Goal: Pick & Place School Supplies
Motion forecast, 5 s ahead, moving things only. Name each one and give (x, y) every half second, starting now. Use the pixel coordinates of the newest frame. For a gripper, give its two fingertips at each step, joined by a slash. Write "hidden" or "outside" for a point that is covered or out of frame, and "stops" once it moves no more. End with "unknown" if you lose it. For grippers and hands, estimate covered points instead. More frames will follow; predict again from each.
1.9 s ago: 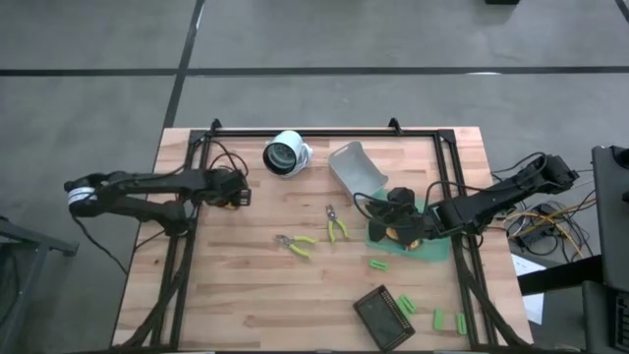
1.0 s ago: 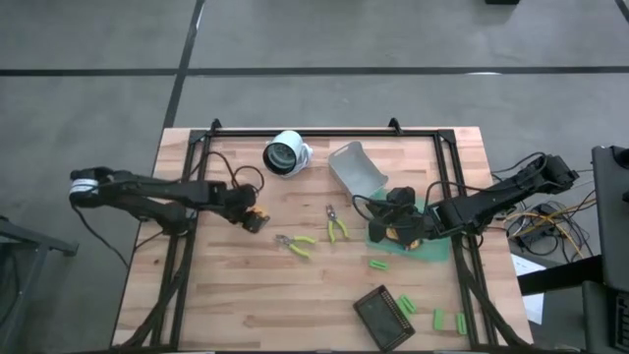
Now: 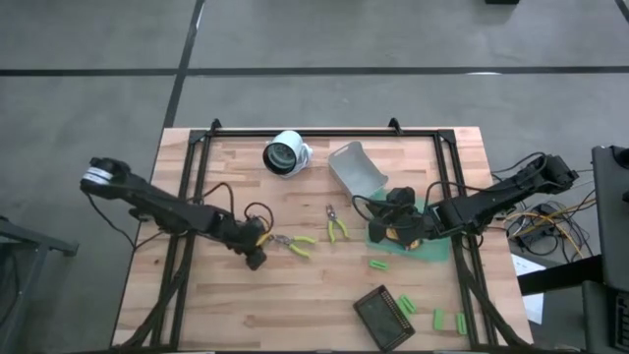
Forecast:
yellow battery pack: (258, 236) (258, 236) (261, 240) (263, 246) (269, 272) stops
robot's left gripper: (258, 251)/(263, 258) (249, 214)/(256, 222) (246, 225)/(253, 234) (251, 236)/(255, 246) (265, 260)/(264, 271) (268, 265)/(266, 276) (288, 242)/(292, 253) (275, 226)/(280, 235) (256, 252)/(263, 256) (257, 271)/(264, 272) (249, 275)/(257, 275)
robot's right gripper: (366, 205)/(368, 202) (366, 205)/(368, 202) (366, 205)/(368, 202) (366, 205)/(368, 202) (366, 205)/(368, 202) (363, 211)/(366, 208) (329, 246)/(330, 242) (295, 261)/(296, 257) (288, 274)/(288, 271) (287, 272)/(287, 270) (281, 271)/(281, 270)

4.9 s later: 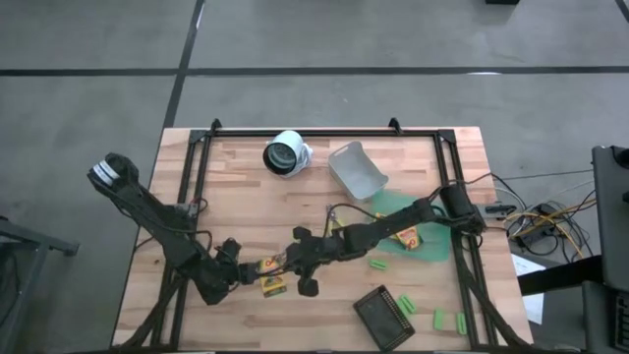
yellow battery pack: (271, 276) (270, 276) (271, 277) (271, 277) (272, 278) (276, 280) (283, 287) (291, 293) stops
robot's left gripper: (252, 274)/(260, 275) (248, 273)/(256, 274) (250, 272)/(258, 272) (250, 272)/(258, 272) (252, 270)/(259, 270) (258, 265)/(265, 264) (270, 273)/(279, 273) (281, 275)/(290, 275) (281, 284)/(289, 284) stops
robot's right gripper: (282, 269)/(282, 267) (275, 275)/(275, 273) (274, 271)/(274, 269) (277, 272)/(277, 270) (270, 273)/(270, 271) (274, 274)/(274, 273) (291, 274)/(290, 272) (301, 286)/(300, 284) (302, 285)/(302, 283) stops

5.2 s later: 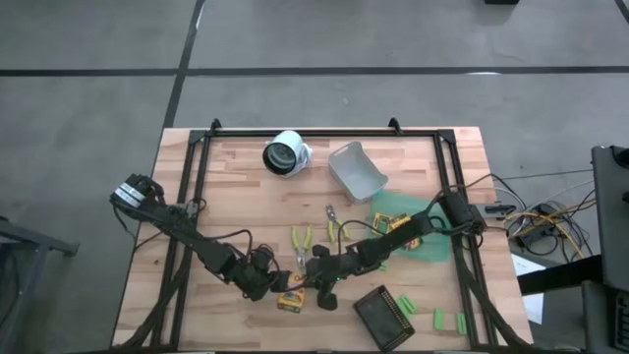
yellow battery pack: (293, 293) (293, 293) (294, 294) (295, 294) (296, 294) (295, 290) (299, 285) (304, 254) (313, 218) (335, 207) (363, 205)
robot's left gripper: (276, 283)/(285, 284) (279, 282)/(288, 283) (286, 287)/(294, 288) (287, 288)/(291, 288) (288, 288)/(291, 288) (290, 285)/(292, 285) (294, 283)/(296, 283) (297, 249)/(298, 250) (309, 215)/(310, 216) (327, 207)/(328, 208) (362, 199)/(363, 200)
robot's right gripper: (306, 287)/(306, 285) (306, 287)/(306, 285) (307, 286)/(306, 285) (301, 282)/(301, 280) (307, 267)/(307, 265) (335, 248)/(335, 246) (366, 219)/(366, 217) (375, 216)/(375, 214) (376, 207)/(376, 205) (378, 203)/(378, 201) (383, 189)/(383, 188)

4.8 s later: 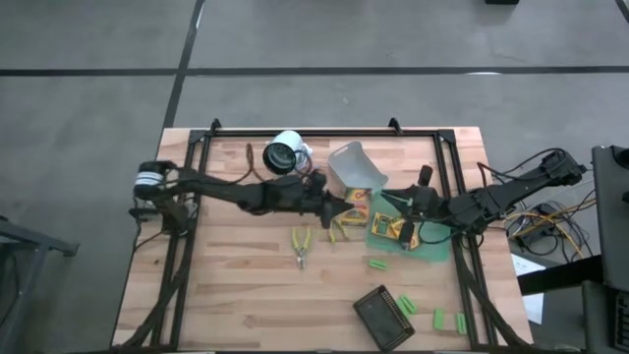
yellow battery pack: (356, 206) (374, 203) (372, 199) (370, 195) (369, 195) (370, 194) (374, 199) stops
robot's left gripper: (351, 204)/(351, 205) (371, 201)/(371, 202) (366, 196)/(367, 199) (364, 191)/(365, 194) (364, 192)/(365, 194) (364, 191)/(365, 194) (368, 195)/(367, 198) stops

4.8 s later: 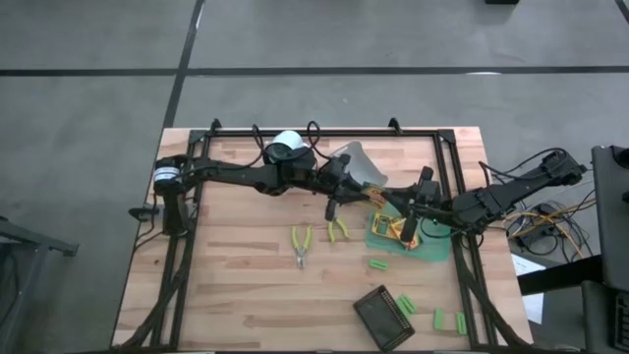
yellow battery pack: (374, 196) (374, 195) (374, 195) (374, 195) (374, 195) (374, 194) (374, 193) (374, 193) (374, 194) (380, 199) (390, 210)
robot's left gripper: (370, 194)/(369, 197) (370, 192)/(370, 196) (371, 193)/(371, 197) (371, 192)/(371, 196) (371, 191)/(371, 195) (370, 182)/(370, 187) (369, 184)/(368, 192) (370, 181)/(368, 197) (369, 185)/(365, 205) (354, 171)/(352, 190) (352, 171)/(351, 189)
robot's right gripper: (382, 192)/(383, 191) (382, 192)/(383, 190) (382, 192)/(383, 190) (382, 192)/(383, 190) (382, 192)/(383, 190) (382, 191)/(383, 189) (382, 192)/(383, 190) (382, 192)/(383, 190) (382, 192)/(383, 191) (385, 196)/(386, 194) (395, 204)/(396, 204)

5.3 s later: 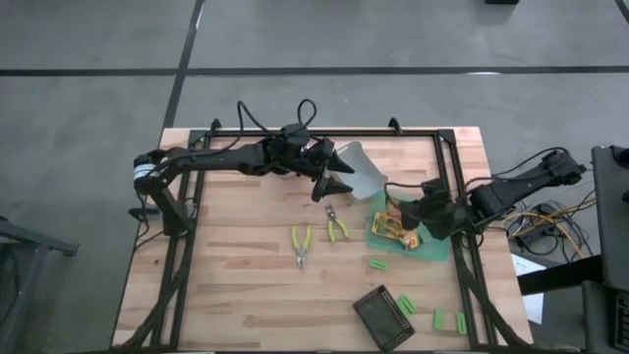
yellow battery pack: (395, 217) (393, 226) (393, 232) (392, 236) stops
robot's left gripper: (352, 172)/(351, 189) (351, 172)/(352, 188) (351, 172)/(352, 188) (351, 172)/(352, 188) (351, 173)/(351, 189) (338, 186)/(340, 200) (339, 171)/(337, 193) (303, 172)/(303, 195) (295, 171)/(295, 195) stops
robot's right gripper: (399, 206)/(401, 206) (395, 213)/(397, 213) (395, 226)/(397, 226) (393, 226)/(400, 226) (392, 224)/(400, 223) (376, 213)/(382, 210) (364, 205)/(370, 201) (355, 210)/(360, 206) (342, 219)/(347, 216) (337, 220)/(342, 216) (334, 228)/(337, 224)

